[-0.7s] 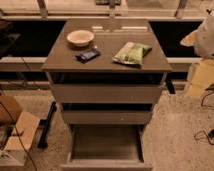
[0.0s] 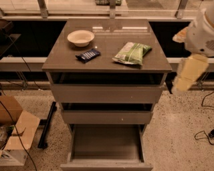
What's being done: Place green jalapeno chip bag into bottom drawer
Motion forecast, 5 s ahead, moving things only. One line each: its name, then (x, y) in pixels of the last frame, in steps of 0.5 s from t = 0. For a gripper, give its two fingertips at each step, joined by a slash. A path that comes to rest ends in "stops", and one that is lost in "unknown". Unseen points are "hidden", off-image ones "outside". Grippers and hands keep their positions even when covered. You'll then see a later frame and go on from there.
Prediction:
green jalapeno chip bag: (132, 53) (132, 53) (132, 53) (132, 53) (132, 53) (132, 53) (132, 53) (132, 54) (133, 53) (134, 51) (130, 69)
robot gripper: (176, 93)/(174, 39) (162, 87)/(165, 38) (149, 81)/(155, 38) (135, 75)/(145, 37) (120, 66)/(131, 37) (121, 67)/(131, 40) (122, 67)/(130, 43) (125, 65)/(132, 47) (129, 58)/(132, 49) (134, 51)/(134, 48) (134, 66)/(134, 62)

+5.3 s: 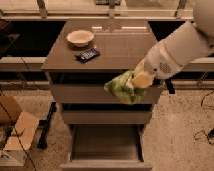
green jalapeno chip bag: (126, 88) (116, 119) (106, 137) (105, 138) (103, 139) (104, 137) (106, 136) (108, 138) (106, 140) (107, 142) (107, 144)
robot gripper: (133, 83)/(133, 78) (122, 114)/(122, 109) (112, 131)/(111, 128) (110, 133)/(110, 130) (108, 134)/(107, 131) (106, 133)/(106, 130) (110, 132)/(109, 129) (112, 134)/(111, 132) (110, 136)/(110, 133) (110, 138)/(110, 136) (110, 140)/(109, 138)

